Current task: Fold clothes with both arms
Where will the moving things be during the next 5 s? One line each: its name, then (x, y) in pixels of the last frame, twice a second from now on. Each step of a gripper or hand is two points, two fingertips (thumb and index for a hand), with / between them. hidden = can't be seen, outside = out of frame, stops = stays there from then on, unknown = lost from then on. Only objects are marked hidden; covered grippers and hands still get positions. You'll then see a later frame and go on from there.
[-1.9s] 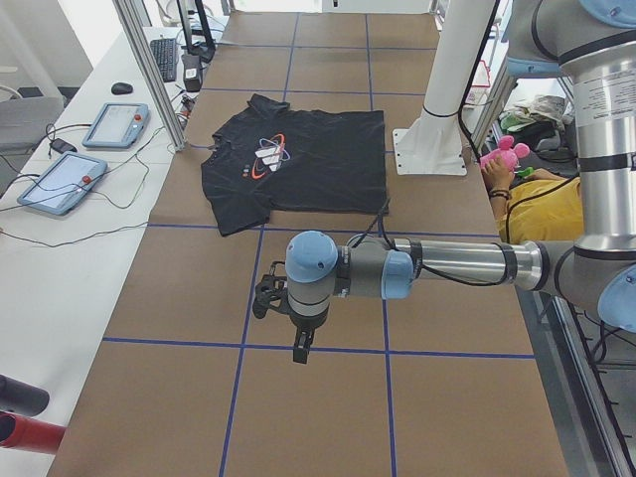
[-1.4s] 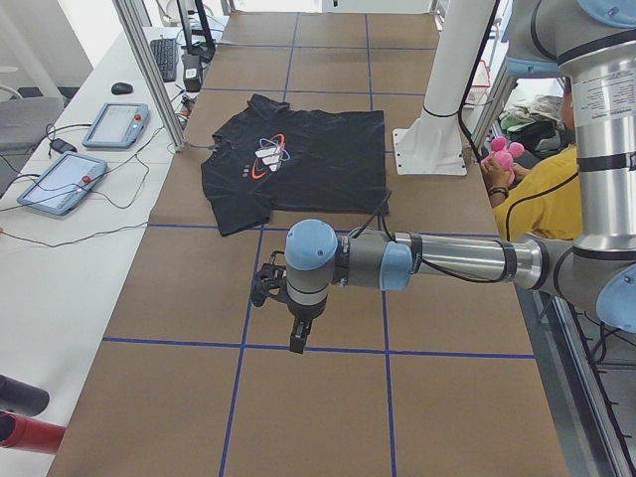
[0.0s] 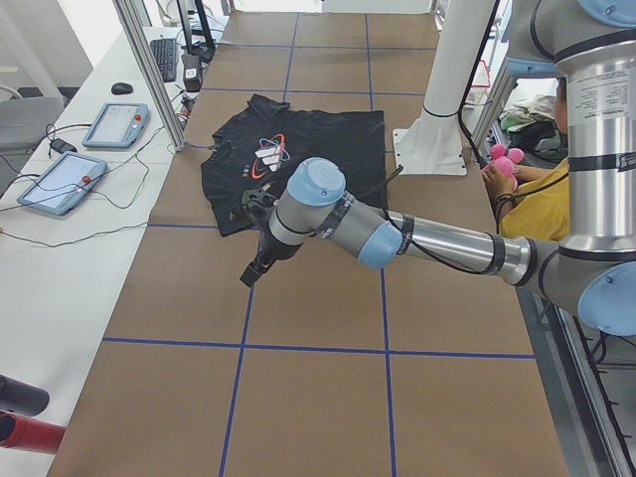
hand on the left: (506, 174)/(491, 165) (504, 165)/(493, 156) (503, 156)/(496, 148) outside outside outside outside outside outside outside outside
robot's left gripper: (247, 281)/(272, 256) (221, 243)/(248, 222) (233, 216)/(258, 197) (239, 201)/(260, 181) stops
robot's right gripper: (322, 1)/outside (310, 2)/outside (289, 18)/(287, 11) (265, 48)/(266, 41) (251, 80)/(254, 73) (250, 96)/(253, 90) (250, 98)/(253, 92) (250, 99)/(252, 95) (254, 95)/(254, 94) (251, 93)/(251, 93) (244, 95)/(244, 95)

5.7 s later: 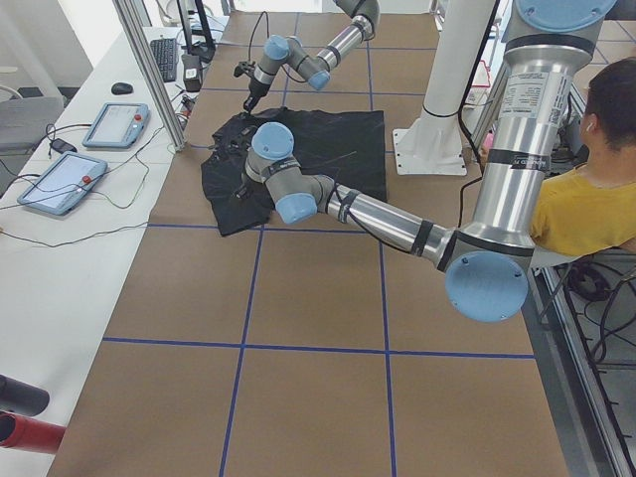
robot's left gripper: (238, 202)/(259, 182) (238, 202)/(259, 182) (226, 202)/(246, 182) (210, 207)/(223, 185) (205, 222)/(216, 200) (210, 231)/(219, 212) (215, 234)/(222, 220) (216, 235)/(221, 224) (219, 229)/(219, 229) (219, 210)/(219, 210) (222, 176)/(222, 176)
robot's right gripper: (246, 115)/(246, 115) (242, 120)/(242, 120) (236, 118)/(242, 113) (243, 96)/(251, 86) (268, 63)/(271, 53) (274, 56)/(276, 46) stops

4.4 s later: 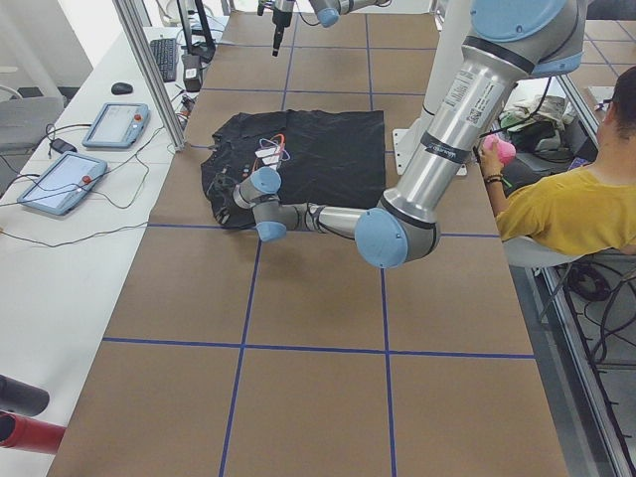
robot's left gripper: (218, 217)/(218, 217) (220, 186)/(220, 186) (240, 158)/(240, 158) (249, 155)/(249, 153) (244, 157)/(249, 141) (266, 165)/(275, 144) (304, 177)/(313, 154) (341, 197)/(346, 175) (367, 208)/(369, 186) (380, 212)/(382, 192) (384, 215)/(386, 200)
robot's right gripper: (275, 56)/(277, 47) (275, 56)/(277, 46) (275, 56)/(277, 46) (274, 56)/(277, 47) (275, 56)/(278, 48) (295, 65)/(299, 57) (330, 76)/(333, 68) (352, 79)/(354, 70) (358, 81)/(359, 73) stops

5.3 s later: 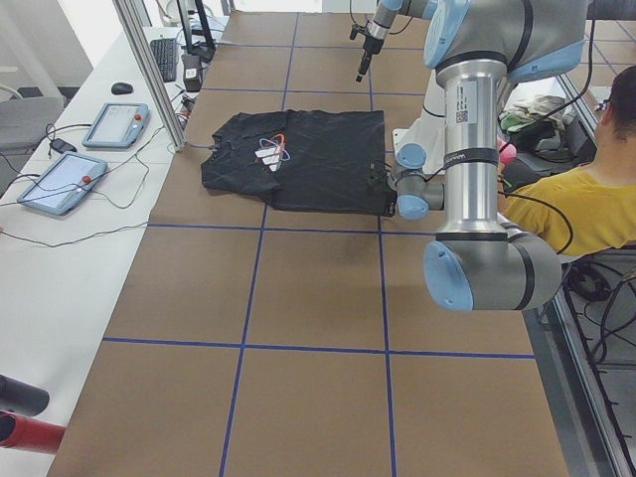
robot's right gripper: (357, 81)/(359, 73) (357, 81)/(359, 73) (357, 81)/(359, 73) (357, 81)/(359, 73) (357, 81)/(359, 73) (358, 82)/(360, 73) (361, 89)/(362, 79) (374, 102)/(374, 92) (379, 111)/(379, 102) (382, 114)/(381, 105) (382, 115)/(382, 109)

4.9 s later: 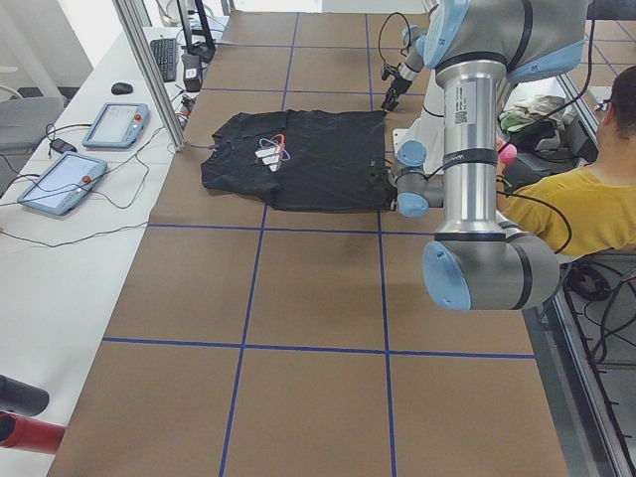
black t-shirt: (296, 160) (296, 160) (296, 160) (297, 158) (298, 156) (305, 154) (323, 150) (321, 151) (312, 153) (303, 155) (299, 154)
robot's left gripper: (386, 204)/(386, 204) (386, 204)/(386, 204) (386, 203)/(386, 203) (386, 203)/(386, 202) (387, 194)/(387, 194) (397, 165)/(397, 165) (414, 139)/(414, 139) (396, 147)/(396, 146) (341, 154)/(341, 154) (302, 153)/(302, 153) (278, 154)/(278, 154)
robot's right gripper: (382, 115)/(382, 108) (382, 116)/(382, 111) (381, 116)/(381, 111) (379, 113)/(379, 113) (377, 110)/(377, 109) (384, 90)/(384, 90) (406, 71)/(406, 71) (392, 67)/(392, 67) (357, 75)/(358, 75) (334, 68)/(334, 68) (310, 74)/(311, 73)

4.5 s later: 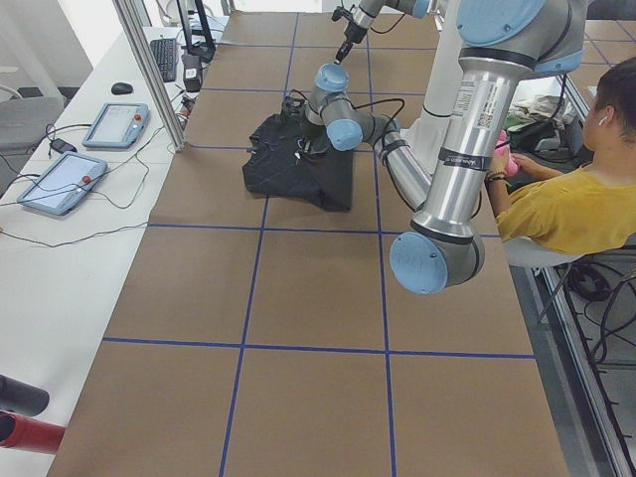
black t-shirt: (303, 155) (299, 154) (296, 154) (293, 153) (290, 153) (288, 156) (285, 159) stops
hand on the right: (516, 162)/(512, 155) (517, 170)/(517, 161) (517, 175)/(518, 166) (515, 176)/(515, 168) (514, 176)/(513, 169) (514, 176)/(513, 169) (514, 176)/(513, 169) (517, 175)/(516, 168) (525, 173)/(522, 166) (532, 171)/(528, 164) (536, 168)/(531, 162)
robot's left gripper: (302, 153)/(302, 153) (278, 154)/(278, 154) (260, 164)/(260, 164) (247, 167)/(247, 167) (236, 186)/(237, 186) (234, 196)/(234, 196) (233, 195)/(233, 194) (230, 188)/(239, 176) (259, 194)/(271, 176) (296, 208)/(307, 188) (313, 212)/(321, 193)
robot's right gripper: (333, 68)/(334, 68) (310, 74)/(311, 73) (288, 77)/(288, 77) (276, 74)/(276, 74) (267, 87)/(267, 87) (265, 90)/(266, 90) (264, 89)/(264, 88) (262, 89)/(268, 82) (268, 86)/(274, 75) stops

